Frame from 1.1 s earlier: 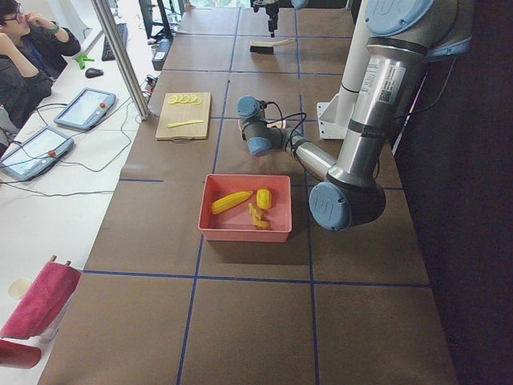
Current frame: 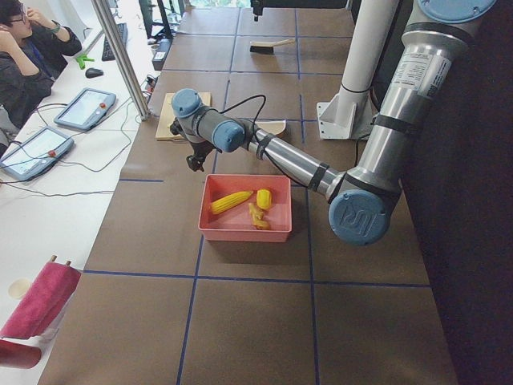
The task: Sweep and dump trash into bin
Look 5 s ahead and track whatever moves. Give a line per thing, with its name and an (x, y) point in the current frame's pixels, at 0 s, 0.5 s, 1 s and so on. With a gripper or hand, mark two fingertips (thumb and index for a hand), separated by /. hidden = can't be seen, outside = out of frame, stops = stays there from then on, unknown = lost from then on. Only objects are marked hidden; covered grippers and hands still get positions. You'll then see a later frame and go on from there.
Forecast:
human hand with wristwatch on the right: (27, 18)/(23, 12) (27, 19)/(23, 13) (27, 20)/(23, 14) (28, 21)/(24, 16) (28, 21)/(24, 17) (29, 20)/(25, 15) (32, 17)/(30, 12) (38, 11)/(38, 7) (44, 5)/(46, 2) (55, 8)/(59, 6) (70, 21)/(76, 18)
robot's left gripper: (204, 169)/(221, 152) (194, 211)/(205, 189) (199, 255)/(205, 228) (216, 273)/(219, 244) (225, 273)/(225, 244) (220, 279)/(220, 251) (222, 290)/(222, 262) (232, 288)/(232, 259) stops
robot's right gripper: (260, 25)/(264, 19) (255, 21)/(258, 16) (252, 17)/(254, 11) (257, 15)/(257, 9) (256, 14)/(256, 8) (257, 13)/(258, 8) (258, 13)/(258, 8) (258, 14)/(258, 8) (258, 14)/(259, 8) (259, 8)/(260, 3) (260, 5)/(263, 0)

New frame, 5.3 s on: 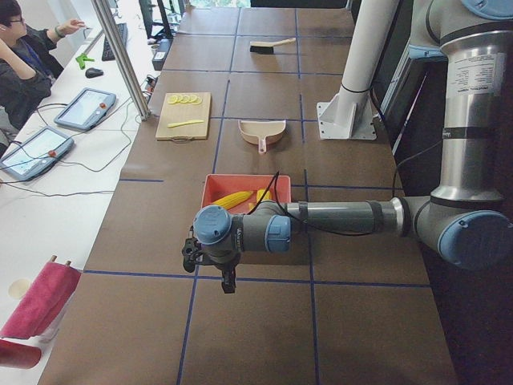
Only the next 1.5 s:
human hand on the left: (5, 28)/(1, 24) outside outside (87, 64)/(94, 59)
human hand with wristwatch on the right: (79, 28)/(86, 25) (78, 41)/(81, 35) (59, 36)/(58, 30) (37, 28)/(33, 22)

